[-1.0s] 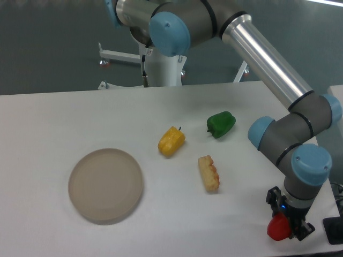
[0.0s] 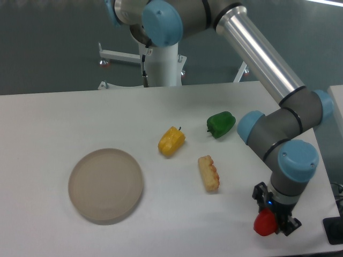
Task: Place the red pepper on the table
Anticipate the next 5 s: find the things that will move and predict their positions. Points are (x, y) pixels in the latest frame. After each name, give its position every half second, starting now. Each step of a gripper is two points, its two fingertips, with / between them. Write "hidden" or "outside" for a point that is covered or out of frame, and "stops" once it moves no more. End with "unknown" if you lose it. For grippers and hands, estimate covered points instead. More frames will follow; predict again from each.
red pepper: (266, 222) (241, 199) (226, 176) (233, 161) (241, 155) (250, 157) (257, 158) stops
gripper: (277, 227)/(265, 214) (252, 205)/(240, 193) (235, 181)/(223, 170) (238, 162)/(227, 151) (255, 157)/(246, 146) (266, 159)/(257, 148) (266, 164)/(257, 154) (265, 165)/(256, 154) (267, 167)/(254, 151) (276, 167)/(258, 147) (273, 164)/(253, 143)

